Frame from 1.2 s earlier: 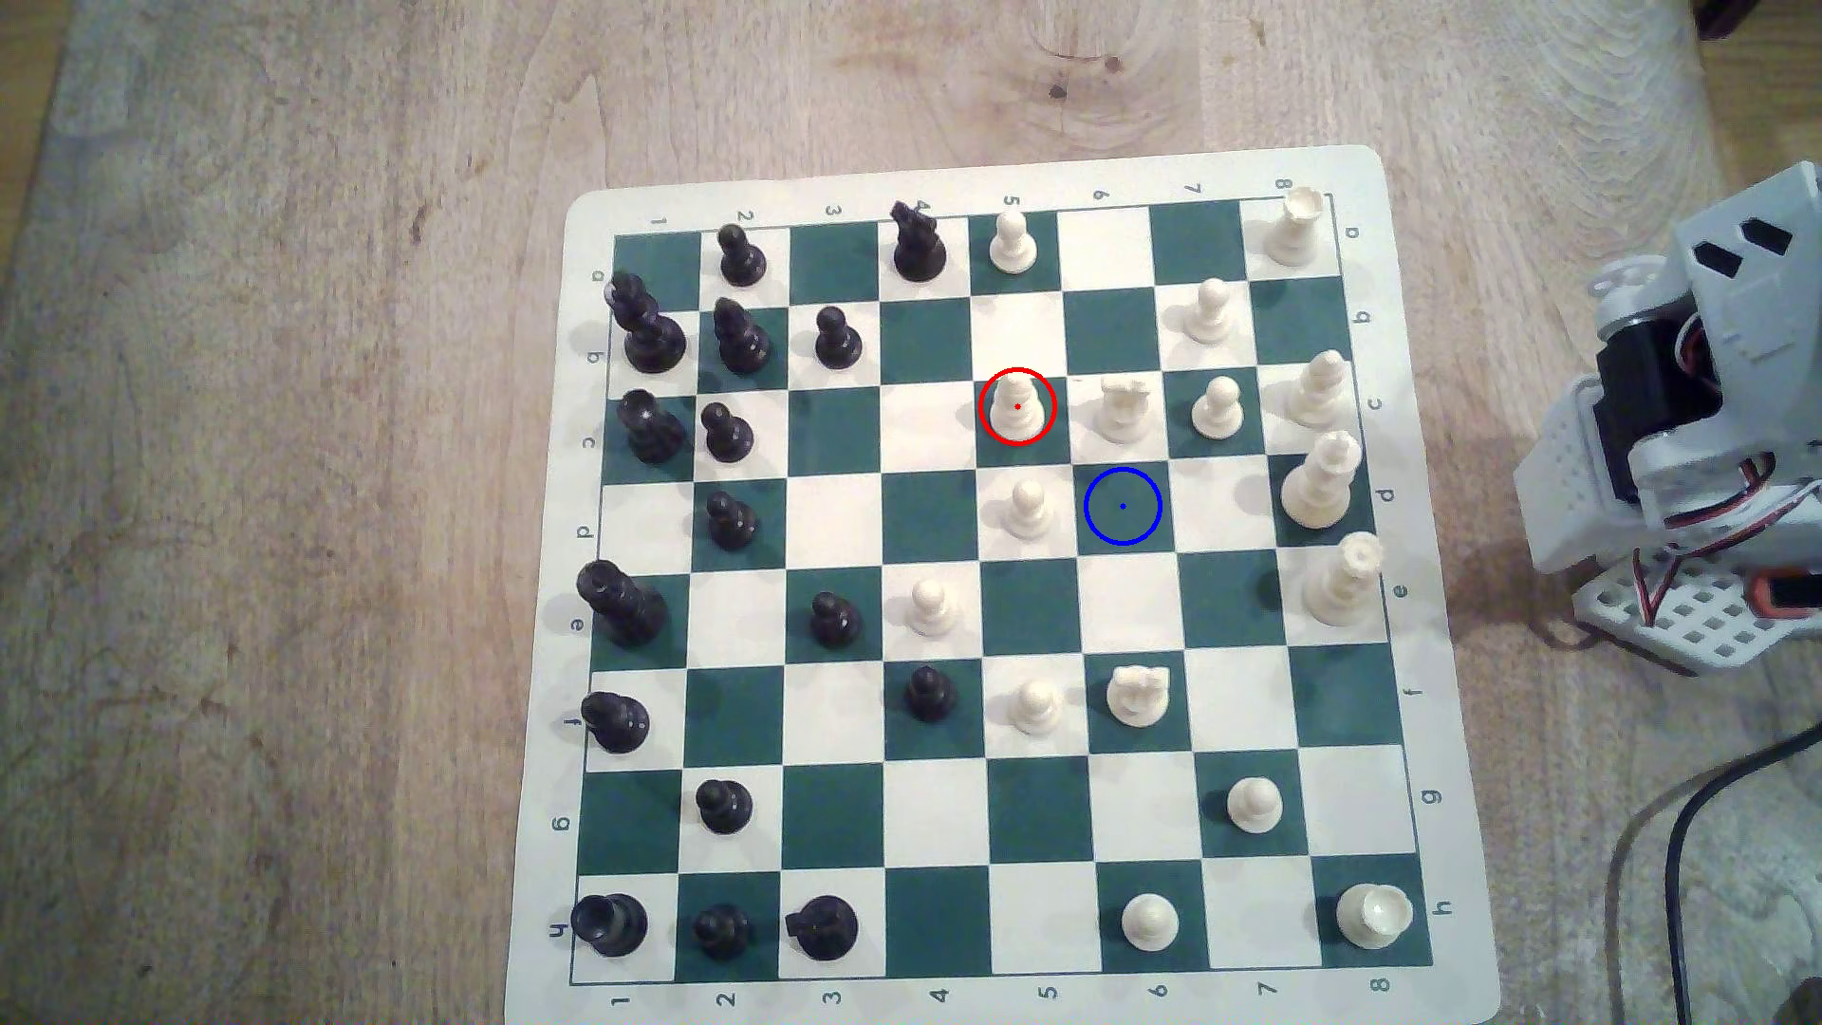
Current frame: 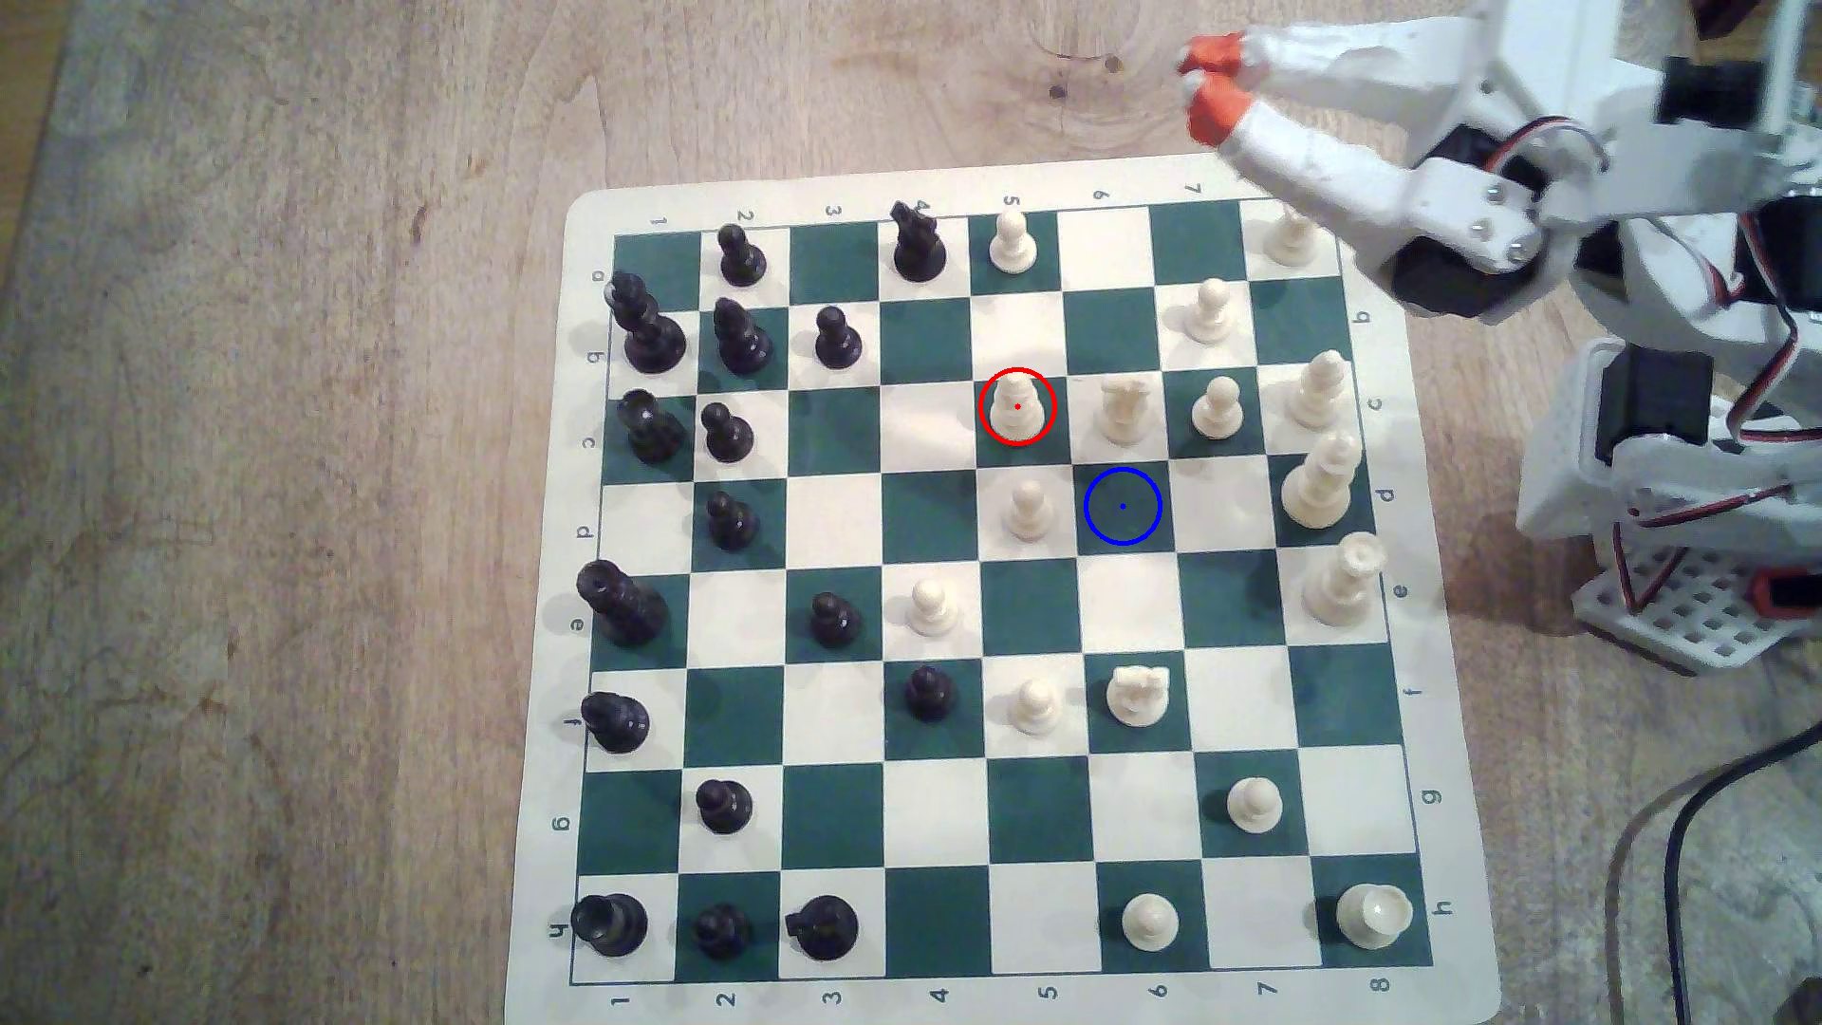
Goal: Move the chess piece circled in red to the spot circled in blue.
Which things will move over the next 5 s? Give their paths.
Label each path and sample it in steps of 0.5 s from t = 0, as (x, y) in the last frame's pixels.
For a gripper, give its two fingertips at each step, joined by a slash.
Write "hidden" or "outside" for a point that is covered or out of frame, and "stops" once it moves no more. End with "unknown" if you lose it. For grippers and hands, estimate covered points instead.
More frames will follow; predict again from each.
white chess bishop: (1016, 404) (1016, 404) (1016, 404) (1016, 404) (1016, 404) (1016, 404) (1015, 386) (1060, 415) (1129, 499) stops
gripper: (1136, 102)/(1136, 102) (1059, 273)/(1057, 284) (1044, 324)/(1025, 377) (1018, 371)/(1003, 417) (1016, 388)/(1001, 433) (1014, 381)/(1008, 399) (1010, 388)/(1005, 404) (1068, 405)/(1065, 423) (1123, 482)/(1123, 500) (1120, 481)/(1119, 499) (1109, 465)/(1108, 482)

